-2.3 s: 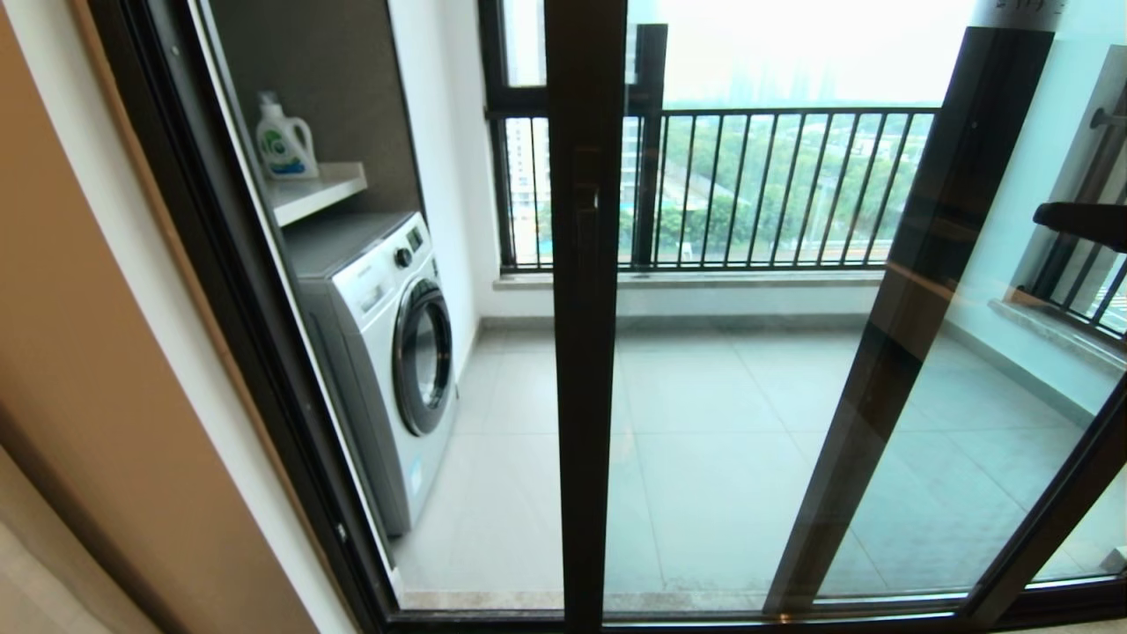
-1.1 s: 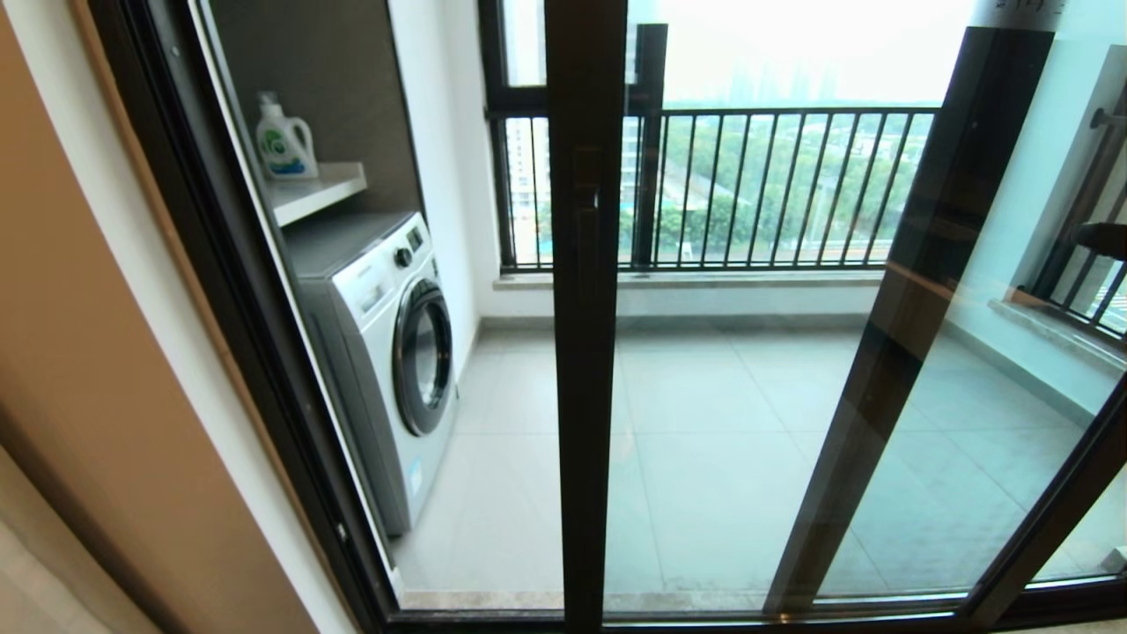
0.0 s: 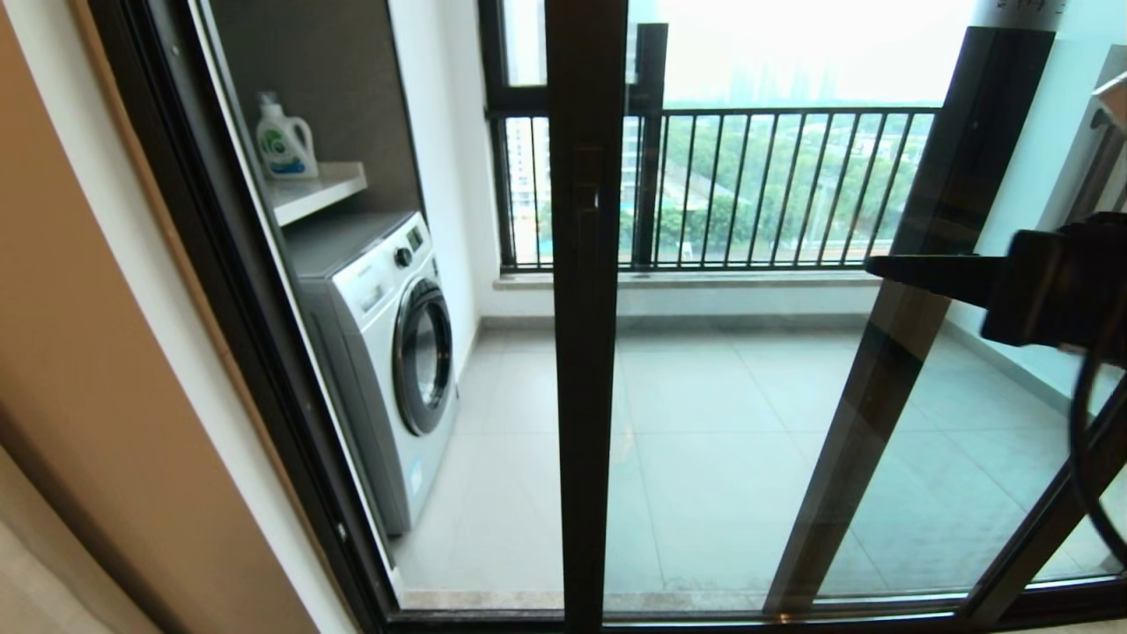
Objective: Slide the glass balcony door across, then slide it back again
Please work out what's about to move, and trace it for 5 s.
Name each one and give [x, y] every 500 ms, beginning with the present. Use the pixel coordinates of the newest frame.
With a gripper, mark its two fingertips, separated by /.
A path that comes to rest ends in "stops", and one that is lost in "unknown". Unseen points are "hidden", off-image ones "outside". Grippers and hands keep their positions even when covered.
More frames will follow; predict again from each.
robot's right gripper: [851, 234]/[853, 234] [733, 200]/[736, 200] [687, 214]/[689, 214] [672, 209]/[675, 208] [691, 207]/[694, 207] [713, 200]/[716, 200] [728, 190]/[731, 190] [734, 187]/[737, 188] [741, 182]/[743, 183] [719, 200]/[722, 200] [670, 208]/[672, 208]

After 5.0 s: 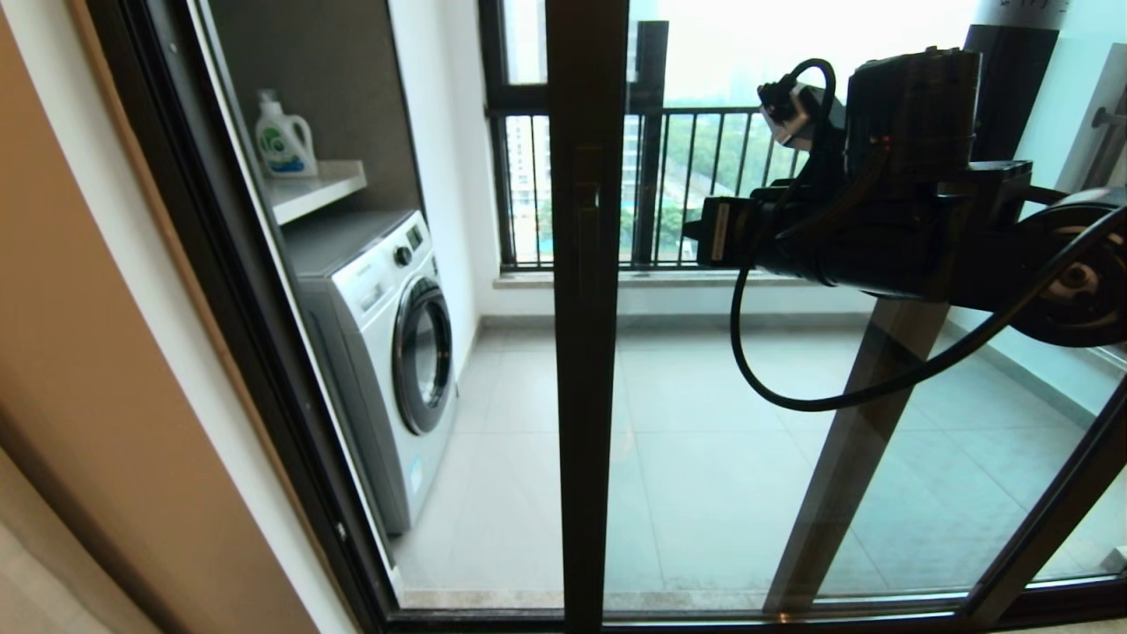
robot's right gripper: [670, 208]/[672, 208] [643, 208]/[645, 208] [616, 205]/[619, 205] [598, 207]/[600, 207] [576, 210]/[579, 211] [572, 213]/[575, 213] [581, 216]/[583, 216] [633, 204]/[635, 204] [614, 203]/[617, 203] [594, 211]/[596, 211] [579, 215]/[582, 215]

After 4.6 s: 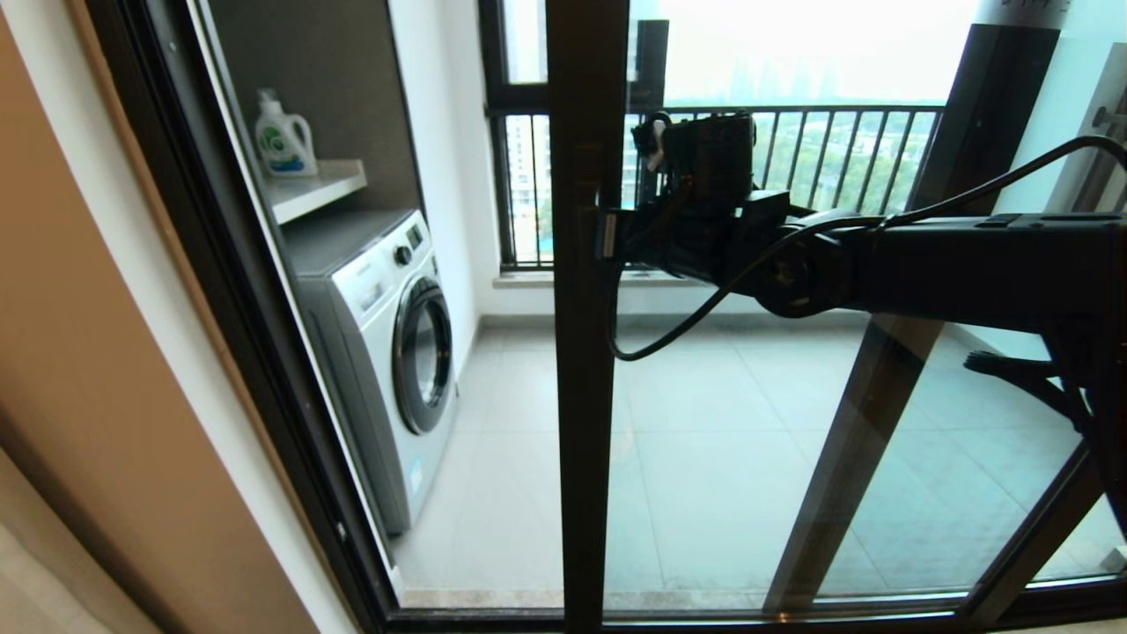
robot's right gripper: [590, 212]/[593, 212] [577, 216]/[580, 216] [562, 215]/[564, 216] [586, 225]/[588, 225] [619, 201]/[622, 201] [562, 157]/[565, 158] [527, 204]/[530, 204] [526, 226]/[529, 226] [550, 217]/[552, 216] [564, 211]/[567, 211] [576, 213]/[578, 213]

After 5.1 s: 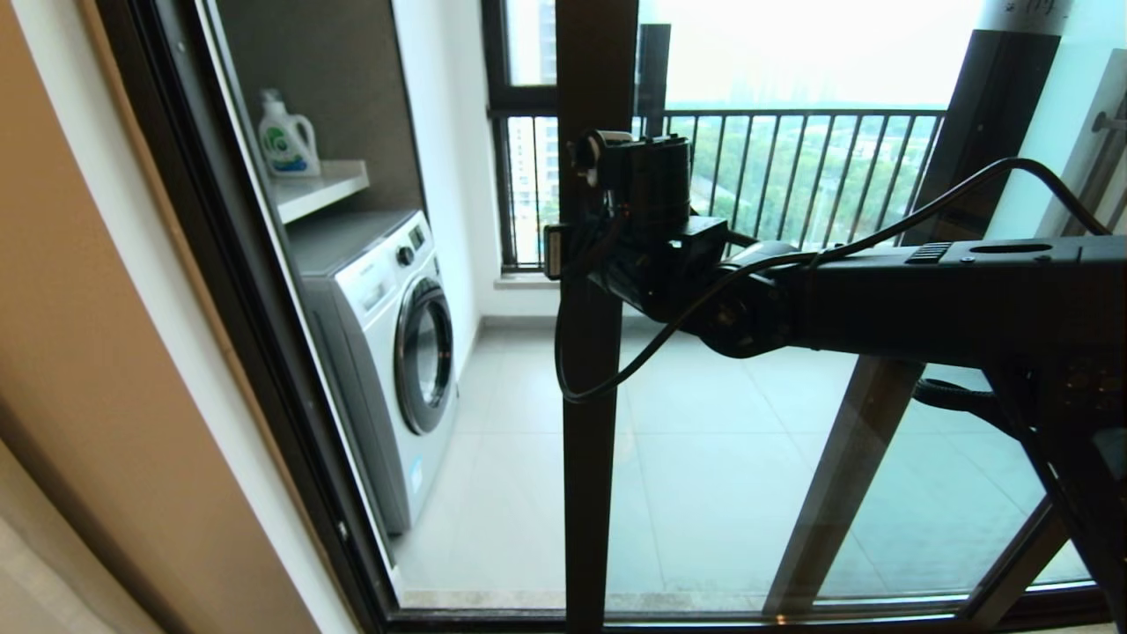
sliding glass door: [836, 308] [850, 312] [868, 315] [880, 317] [880, 317] [880, 317] [881, 317] [884, 318] [888, 320] [899, 323] [914, 328]
robot's right gripper: [579, 213]/[581, 213] [601, 215]/[604, 215] [590, 196]/[593, 196] [583, 179]/[585, 179] [599, 204]/[602, 204] [613, 198]/[616, 198] [635, 197]/[637, 197] [652, 199]/[654, 199] [675, 197]/[677, 197] [697, 192]/[700, 192] [730, 199]/[733, 199]

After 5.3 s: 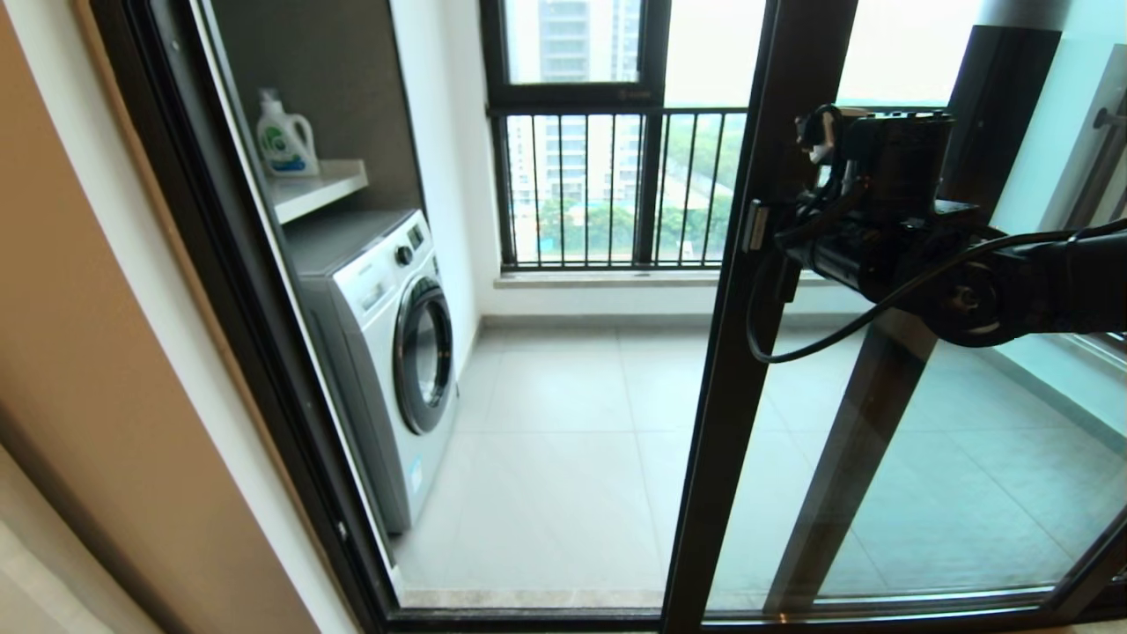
sliding glass door: [921, 329] [939, 336] [957, 343] [974, 349] [979, 351] [983, 353] [986, 354] [986, 354] [986, 354] [991, 357] [1008, 370]
robot's right gripper: [762, 196]/[765, 196] [821, 192]/[824, 192] [875, 192]/[878, 192] [941, 183]/[944, 183] [991, 191]/[994, 192] [1004, 183]/[1007, 184] [1011, 126]/[1015, 126] [944, 191]/[947, 192] [957, 204]/[960, 204] [1003, 201]/[1006, 201] [1033, 210]/[1037, 210]

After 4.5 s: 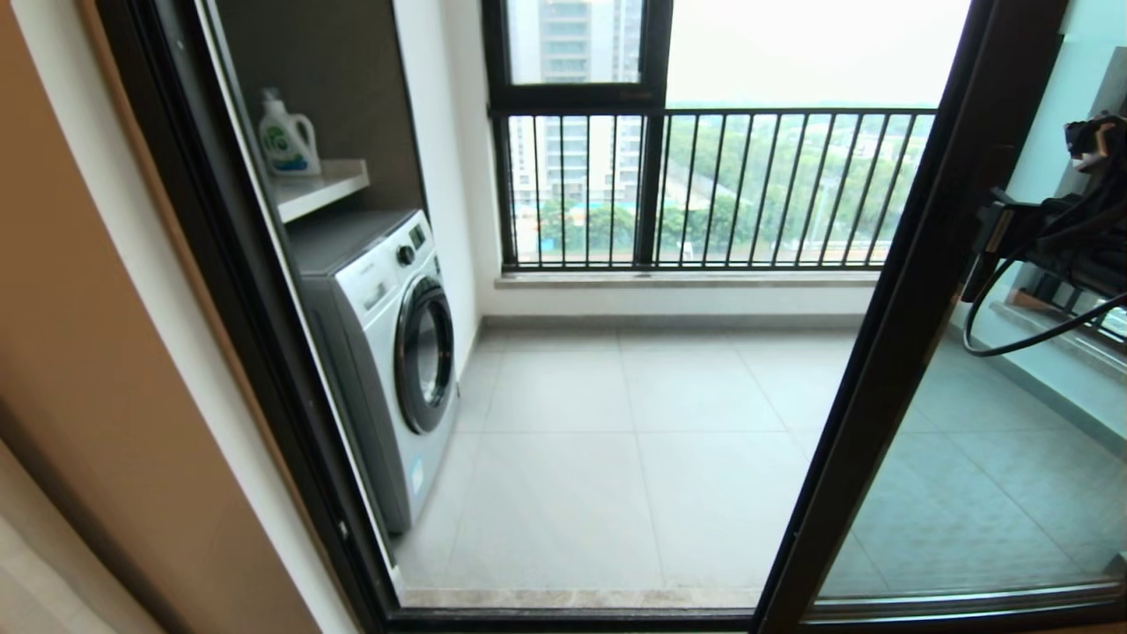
sliding glass door: [991, 358] [1010, 371] stops
robot's right gripper: [1005, 201]/[1008, 201] [1034, 210]/[1038, 211] [1038, 211]/[1041, 212] [1040, 212]/[1044, 212] [1038, 206]/[1041, 206] [970, 182]/[973, 183] [1054, 159]/[1058, 159] outside outside [1113, 208]/[1116, 208] [1070, 202]/[1073, 202]

